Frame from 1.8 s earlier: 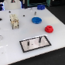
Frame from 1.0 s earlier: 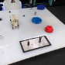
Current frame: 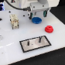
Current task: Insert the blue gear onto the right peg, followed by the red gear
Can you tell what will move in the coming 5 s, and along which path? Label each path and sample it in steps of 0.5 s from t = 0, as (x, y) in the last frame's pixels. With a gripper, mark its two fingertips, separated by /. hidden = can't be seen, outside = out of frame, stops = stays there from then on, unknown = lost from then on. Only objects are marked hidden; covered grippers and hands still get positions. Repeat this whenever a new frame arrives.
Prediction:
blue gear: (37, 20) (37, 20) (37, 20) (39, 19) (40, 18) (41, 19) (43, 22) (43, 29) (43, 35) (42, 36) (42, 35)
robot gripper: (32, 18)/(44, 16) (32, 20)/(43, 18) (33, 22)/(43, 20) (34, 21)/(43, 19) (35, 19)/(44, 18) (36, 21)/(46, 19) (37, 24)/(48, 22) (37, 31)/(50, 28) (37, 37)/(49, 34) (36, 39)/(48, 36) (36, 38)/(48, 35)

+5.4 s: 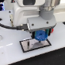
blue gear: (41, 35) (41, 36) (41, 37) (41, 39) (41, 41) stops
robot gripper: (35, 38)/(47, 35) (35, 38)/(47, 35) (35, 39)/(47, 36) (35, 41)/(47, 38) (35, 43)/(47, 40) (36, 39)/(50, 36) (37, 33)/(54, 30) (41, 29)/(58, 25) (44, 28)/(59, 25) (44, 31)/(58, 28) (44, 32)/(57, 29)

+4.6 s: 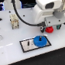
red gear: (49, 29) (49, 29) (52, 27) (54, 25) (54, 23) (50, 26) (46, 32) (45, 36) (44, 36) (44, 35) (44, 35)
robot gripper: (44, 32)/(58, 29) (44, 32)/(57, 29) (48, 30)/(58, 28) (51, 27)/(59, 26) (50, 26)/(58, 24) (45, 30)/(54, 28) (42, 35)/(51, 33) (40, 39)/(50, 37) (39, 40)/(49, 37) (40, 39)/(49, 36) (39, 38)/(48, 36)

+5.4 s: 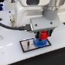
red gear: (43, 35) (43, 35) (43, 36) (42, 36) (42, 36) (42, 36) (42, 37) (42, 37) (42, 36) (43, 35) (42, 37)
robot gripper: (39, 38)/(48, 36) (39, 38)/(48, 36) (38, 39)/(48, 37) (38, 39)/(47, 37) (38, 39)/(47, 37) (38, 40)/(47, 38) (38, 40)/(47, 38) (38, 40)/(47, 38) (38, 39)/(47, 37) (38, 39)/(48, 37) (38, 40)/(47, 38)

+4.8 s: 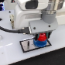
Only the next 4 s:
red gear: (42, 37) (42, 37) (43, 37) (43, 35) (43, 35) (42, 36) (42, 37) (42, 36) (41, 38)
robot gripper: (38, 40)/(47, 38) (38, 40)/(47, 38) (38, 40)/(48, 38) (39, 38)/(48, 36) (39, 38)/(48, 36) (38, 40)/(47, 37) (37, 40)/(47, 38) (37, 39)/(46, 37) (37, 41)/(46, 39)

